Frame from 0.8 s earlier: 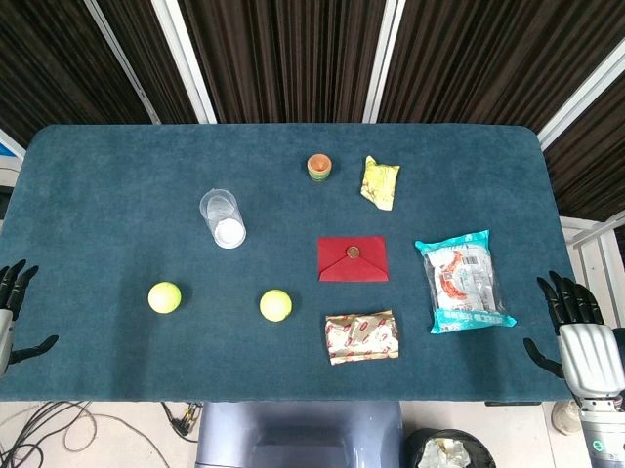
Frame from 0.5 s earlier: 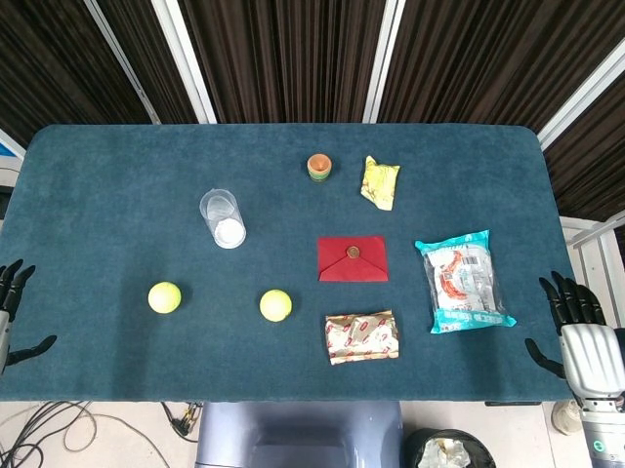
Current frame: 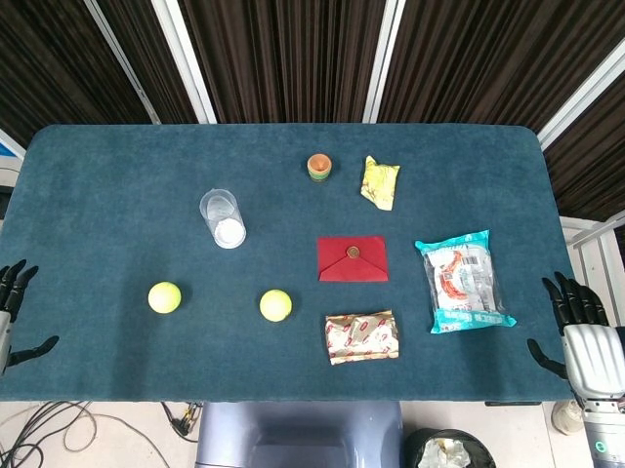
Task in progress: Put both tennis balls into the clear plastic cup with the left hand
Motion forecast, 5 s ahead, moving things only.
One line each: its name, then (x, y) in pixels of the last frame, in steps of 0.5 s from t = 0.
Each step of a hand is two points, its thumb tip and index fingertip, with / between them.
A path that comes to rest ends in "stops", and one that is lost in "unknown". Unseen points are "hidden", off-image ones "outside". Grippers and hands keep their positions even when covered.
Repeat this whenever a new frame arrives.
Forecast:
yellow tennis ball: (164, 297) (164, 297) (164, 297) (164, 297) (165, 297) (163, 292) (155, 240) (185, 201) (201, 199) (214, 209) (228, 227)
left robot hand: (58, 338)/(37, 267) (87, 325)/(86, 257) (127, 324)/(141, 263) (160, 324)/(185, 270) (164, 321)/(185, 279) (164, 311)/(180, 278) (158, 259)/(171, 223) (190, 220)/(201, 185) (204, 219)/(216, 179) (211, 226)/(226, 180) (219, 244)/(241, 193)
right robot hand: (529, 340)/(544, 279) (531, 340)/(546, 279) (535, 339)/(552, 277) (537, 337)/(557, 276) stops

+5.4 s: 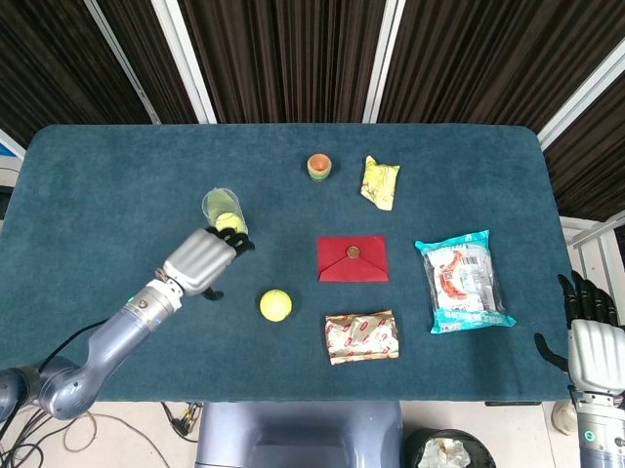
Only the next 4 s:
yellow tennis ball: (275, 305) (275, 305) (275, 306) (271, 306) (268, 282) (240, 237) (208, 192) (215, 203) (222, 212)
left robot hand: (222, 294)/(254, 247) (243, 327)/(278, 285) (261, 329)/(294, 290) (265, 323)/(291, 291) (262, 299)/(286, 267) (238, 255)/(256, 220) (212, 211)/(222, 173) (214, 221)/(227, 177) (217, 222)/(232, 170)
right robot hand: (537, 335)/(560, 276) (540, 334)/(564, 276) (543, 333)/(569, 274) (545, 332)/(573, 274) (545, 332)/(573, 274) (544, 332)/(572, 274) (542, 332)/(571, 274) (543, 331)/(574, 273) (547, 330)/(579, 273)

